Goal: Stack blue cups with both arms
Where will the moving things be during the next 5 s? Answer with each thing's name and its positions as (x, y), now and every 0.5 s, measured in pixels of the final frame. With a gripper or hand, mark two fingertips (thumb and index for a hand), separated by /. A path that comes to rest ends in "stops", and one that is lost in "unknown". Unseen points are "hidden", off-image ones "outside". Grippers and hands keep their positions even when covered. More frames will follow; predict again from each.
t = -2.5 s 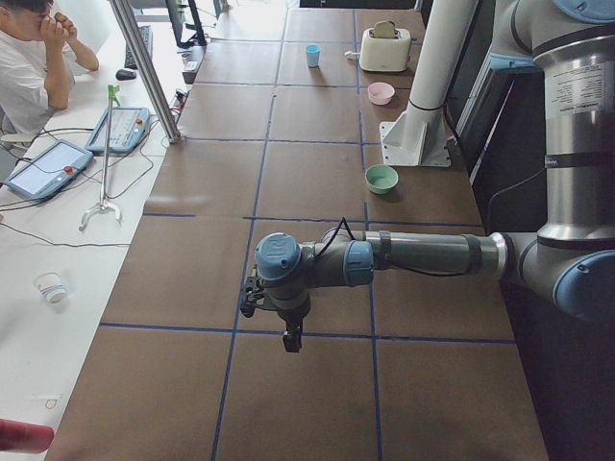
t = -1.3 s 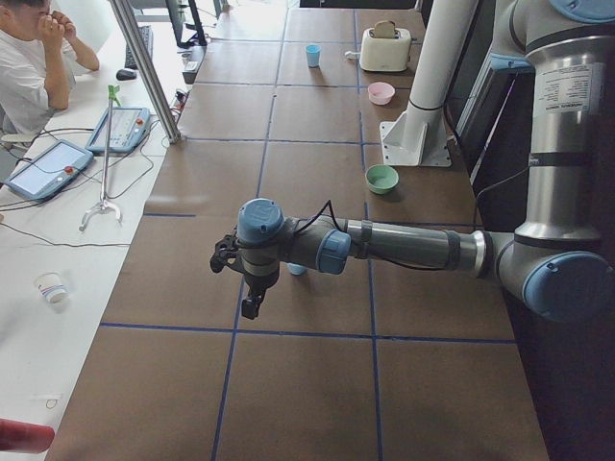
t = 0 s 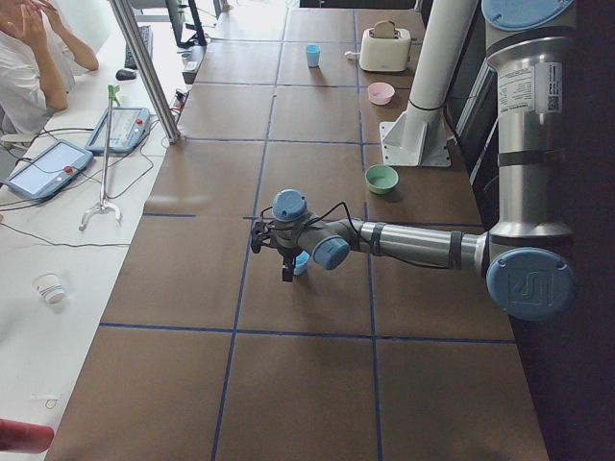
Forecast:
light blue cup: (298, 261) (298, 261) (298, 261) (293, 240) (282, 178) (289, 143) (293, 132) (296, 132) stops
hand on the left: (24, 13)/(25, 5) (23, 13)/(26, 7) (21, 13)/(27, 8) (21, 26)/(29, 13) (27, 23)/(37, 17) (23, 26)/(37, 20) (22, 26)/(36, 19) (23, 24)/(34, 17) stops
hand on the right: (42, 11)/(35, 2) (44, 10)/(38, 2) (45, 10)/(42, 1) (46, 10)/(48, 3) (48, 15)/(46, 7) (49, 16)/(48, 7) (48, 16)/(46, 7) (47, 15)/(44, 7) stops
robot's left gripper: (289, 278)/(293, 252) (297, 284)/(300, 259) (298, 274)/(299, 268) (295, 247)/(295, 247) (282, 184)/(282, 183) (290, 144)/(290, 144) (301, 138)/(301, 137) (302, 141)/(302, 135) (304, 141)/(303, 124) (289, 169)/(294, 151) (249, 242)/(263, 218)

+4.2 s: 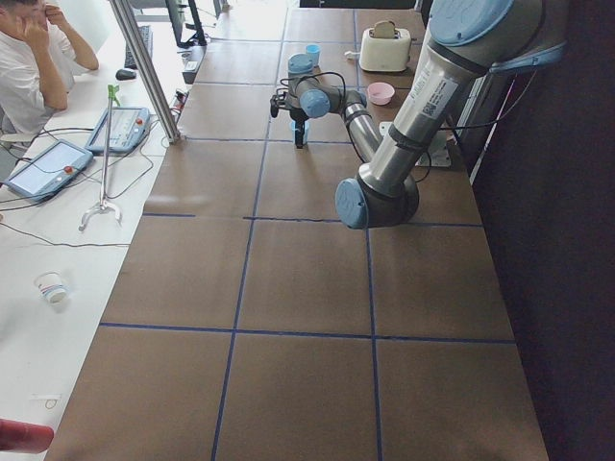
light blue cup: (313, 56) (313, 56) (313, 56) (313, 56) (313, 56) (313, 56) (313, 56) (312, 59) (306, 71) (300, 82) (297, 94)
hand on the left: (23, 21)/(33, 15) (22, 21)/(32, 15) (20, 21)/(31, 15) (26, 22)/(35, 16) (32, 23)/(40, 17) (38, 22)/(46, 17) (23, 27)/(24, 21) (15, 30)/(12, 23) (23, 28)/(24, 22) (31, 26)/(35, 21) (34, 26)/(40, 20)
robot's left gripper: (302, 145)/(303, 128) (275, 191)/(284, 172) (241, 280)/(257, 253) (275, 348)/(285, 312) (282, 349)/(290, 312) (284, 351)/(292, 314) stops
robot's right gripper: (322, 13)/(319, 7) (320, 13)/(318, 6) (313, 15)/(310, 9) (307, 25)/(305, 18) (310, 44)/(308, 37) (314, 51)/(312, 44) (314, 56)/(312, 49) (313, 57)/(313, 55) (307, 58)/(307, 58) (296, 80)/(296, 79) (302, 99)/(302, 99)

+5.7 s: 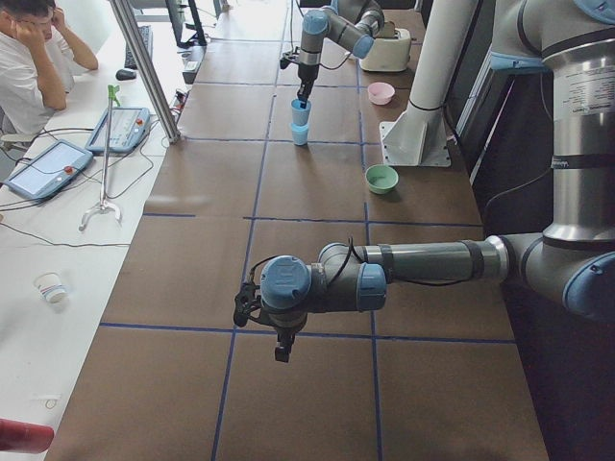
light blue cup: (301, 112) (300, 119) (300, 125) stops
hand on the left: (16, 29)/(12, 21) (17, 28)/(14, 21) (19, 28)/(16, 20) (23, 27)/(22, 20) (30, 26)/(33, 20) (32, 25)/(37, 19) (22, 27)/(23, 20) (23, 26)/(26, 19) (26, 25)/(32, 19) (30, 23)/(36, 16) (35, 20)/(40, 12)
robot's left gripper: (287, 352)/(294, 314) (287, 350)/(294, 313) (287, 350)/(294, 313) (285, 351)/(293, 314) (278, 347)/(288, 311) (280, 335)/(288, 301) (283, 338)/(288, 303) (287, 341)/(291, 307) (290, 343)/(294, 308) (295, 345)/(299, 310) (295, 343)/(299, 308)
robot's right gripper: (304, 110)/(304, 109) (303, 112)/(303, 111) (300, 114)/(305, 107) (291, 101)/(296, 90) (284, 54)/(282, 46) (305, 20)/(300, 13) (321, 16)/(318, 9) stops

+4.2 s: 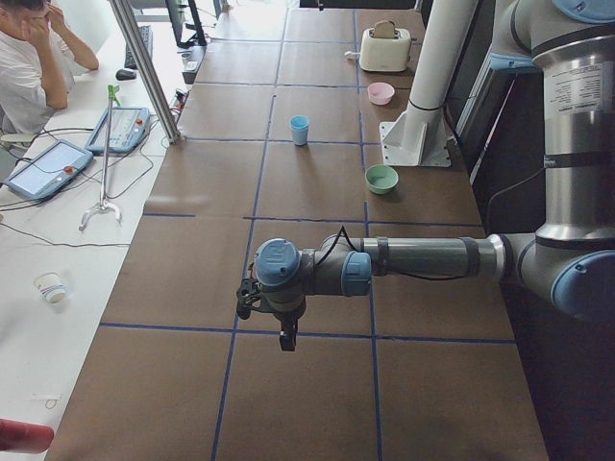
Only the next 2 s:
hand on the left: (27, 25)/(34, 18) (32, 22)/(37, 14) (36, 19)/(41, 11) (41, 17)/(45, 7) (44, 20)/(48, 10)

